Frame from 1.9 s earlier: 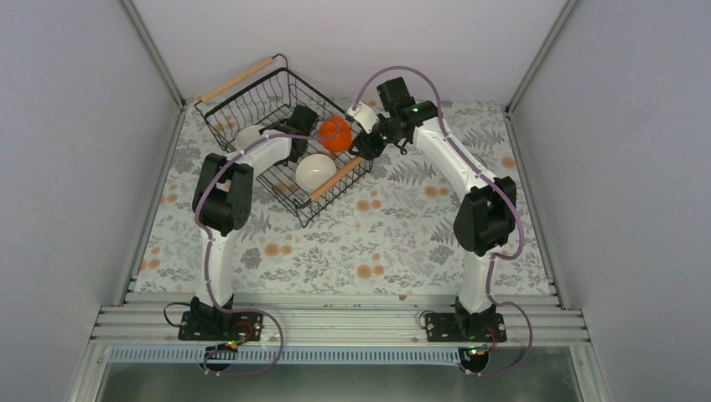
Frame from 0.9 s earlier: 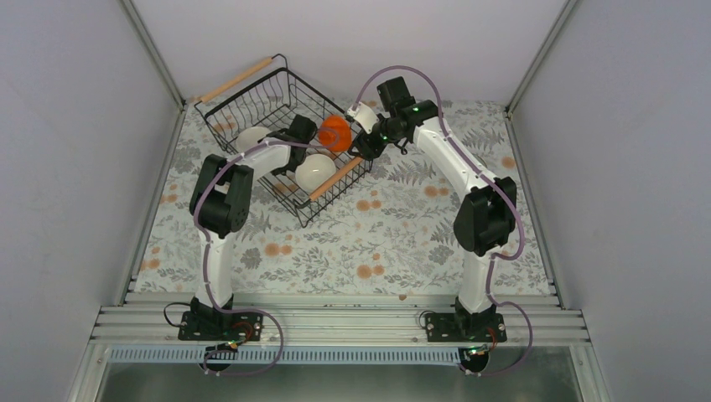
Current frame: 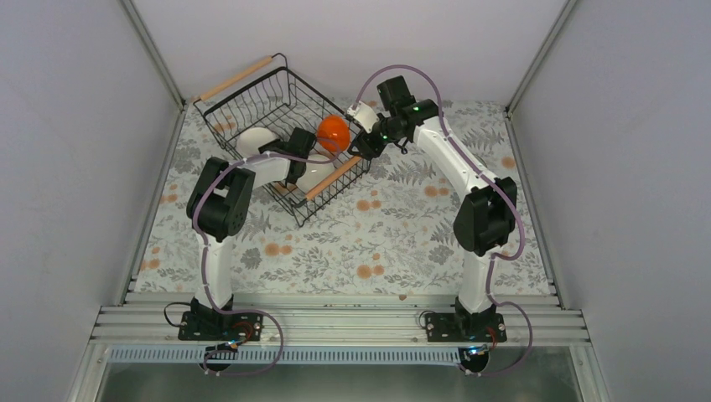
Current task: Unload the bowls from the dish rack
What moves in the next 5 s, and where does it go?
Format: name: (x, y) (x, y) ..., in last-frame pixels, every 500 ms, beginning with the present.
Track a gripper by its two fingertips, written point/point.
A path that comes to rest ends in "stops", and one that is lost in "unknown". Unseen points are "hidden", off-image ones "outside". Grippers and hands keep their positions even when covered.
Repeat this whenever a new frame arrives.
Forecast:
white scalloped bowl: (257, 143) (254, 141) (252, 138) (248, 136) (246, 134) (245, 133) (244, 133) (244, 132) (247, 99) (249, 66) hidden
robot's left gripper: (263, 148)/(270, 166) (262, 142)/(269, 160) (261, 137)/(267, 155) (257, 135)/(262, 152) (255, 131)/(259, 147) (251, 131)/(256, 147) (248, 134)/(252, 148) (248, 132)/(252, 146) (253, 122)/(257, 136) (246, 65)/(259, 78) (290, 69)/(305, 82)
robot's right gripper: (349, 152)/(360, 138) (349, 152)/(360, 138) (349, 152)/(360, 138) (349, 152)/(359, 138) (348, 151)/(359, 137) (348, 150)/(359, 136) (348, 150)/(358, 136) (347, 149)/(357, 135) (347, 149)/(357, 135) (355, 146)/(367, 131) (398, 121)/(416, 104)

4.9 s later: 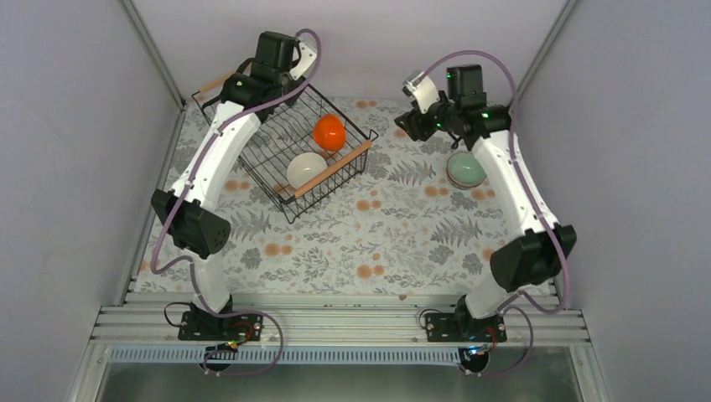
white scalloped bowl: hidden (349, 98) (362, 110) (366, 115) (365, 115) (371, 120) (403, 135) (416, 186) (404, 211) stops
robot's left gripper: (281, 67)/(297, 80) (327, 96)/(339, 109) (340, 106)/(349, 117) (346, 110)/(353, 119) (346, 109)/(352, 119) (345, 103)/(359, 123) (305, 84)/(331, 109) (276, 90)/(303, 115) (286, 102)/(307, 127) (295, 121)/(313, 146) (295, 132)/(310, 157)
robot's right gripper: (396, 122)/(413, 106) (396, 123)/(414, 107) (385, 111)/(401, 95) (379, 106)/(394, 91) (380, 99)/(383, 97) (382, 107)/(383, 106) (436, 97)/(438, 96) (432, 175)/(434, 174) (419, 203)/(420, 202) (413, 206)/(414, 205) (409, 209)/(420, 200)

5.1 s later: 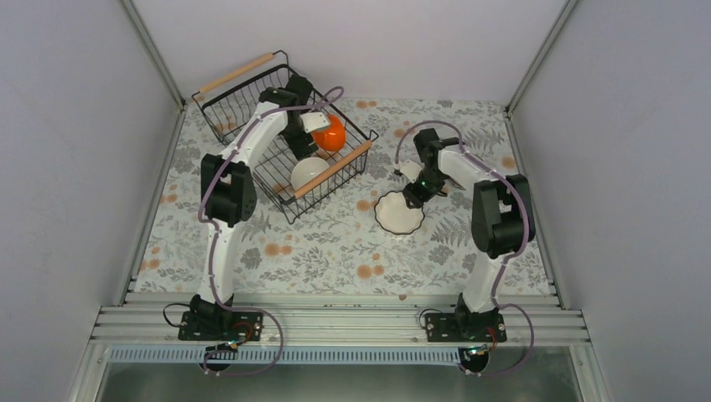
plain white bowl: (310, 174) (310, 174) (310, 174) (308, 161) (303, 131) (311, 110) (358, 138) (391, 178) (395, 201) (397, 209) (398, 211)
robot's left gripper: (294, 132)/(309, 157) (290, 136)/(303, 160) (296, 151)/(306, 170) (307, 161)/(307, 161) (295, 124)/(295, 124) (294, 80)/(294, 80) (361, 121)/(362, 122) (390, 159)/(390, 159) (397, 183)/(397, 183) (396, 190)/(396, 191) (399, 192)/(399, 193)
robot's right gripper: (409, 207)/(421, 197) (412, 188)/(425, 177) (408, 177)/(421, 168) (409, 171)/(422, 161) (411, 162)/(425, 153) (425, 150)/(440, 141) (462, 132)/(483, 125) (473, 130)/(496, 125) (468, 133)/(490, 127) (465, 138)/(487, 132) (465, 139)/(487, 133)

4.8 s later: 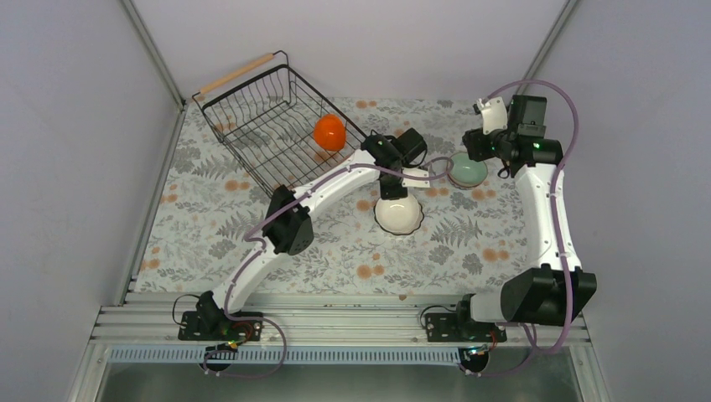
orange bowl with white inside: (329, 132) (329, 132) (329, 132) hidden (329, 132) (325, 130) (321, 127) (311, 123) hidden (299, 138) (299, 138)
robot's left gripper: (398, 192)/(398, 193) (397, 192)/(397, 197) (396, 186)/(397, 204) (383, 121)/(391, 158) (316, 82)/(336, 113) (322, 100)/(338, 126) (312, 109)/(330, 131) (298, 106)/(316, 126) (285, 124)/(302, 140) (282, 141)/(300, 158) (269, 108)/(292, 128)
robot's right gripper: (465, 139)/(487, 133) (464, 144)/(485, 138) (462, 145)/(483, 139) (456, 147)/(477, 140) (441, 142)/(461, 133) (426, 143)/(445, 134) stops

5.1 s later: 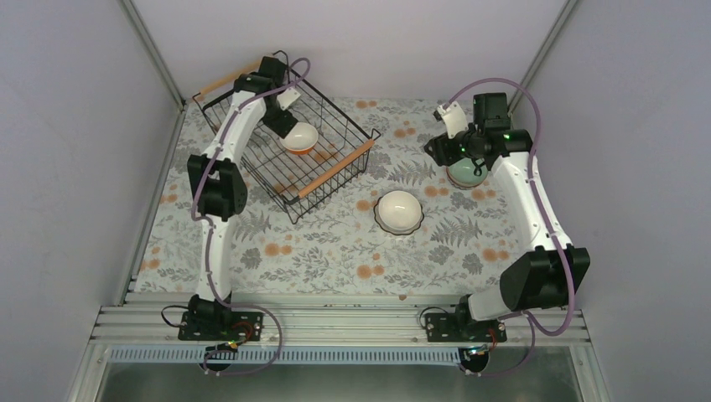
orange bowl with white inside: (299, 138) (299, 138) (300, 141) (297, 119) (348, 144) (395, 188) (399, 199) (398, 206) (400, 208) (399, 205) (398, 201)
robot's left gripper: (265, 114)/(287, 131) (274, 125)/(296, 140) (285, 139)/(289, 141) (287, 116)/(288, 116) (337, 98)/(338, 100) (394, 173)/(395, 175) (397, 185)/(397, 187) (398, 191)/(398, 192) (399, 197)/(400, 201) (396, 188)/(399, 208) (397, 147)/(404, 184)
robot's right gripper: (426, 149)/(445, 139) (426, 149)/(445, 139) (426, 150)/(445, 141) (427, 151)/(445, 142) (440, 146)/(462, 138) (476, 136)/(504, 131) (472, 142)/(498, 137) stops

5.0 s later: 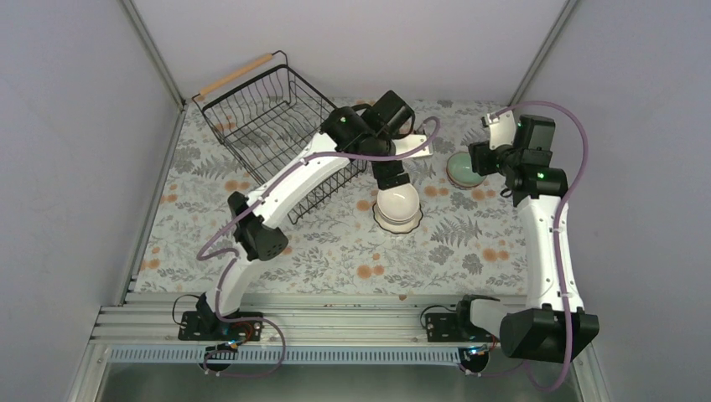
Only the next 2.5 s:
robot's left gripper: (396, 146)/(404, 183) (314, 62)/(343, 97) (256, 78)/(290, 102) stops
robot's right gripper: (471, 148)/(497, 142) (453, 163)/(467, 158) (408, 177)/(414, 172) (397, 177)/(398, 176) (397, 175)/(398, 174) (396, 161)/(424, 138)

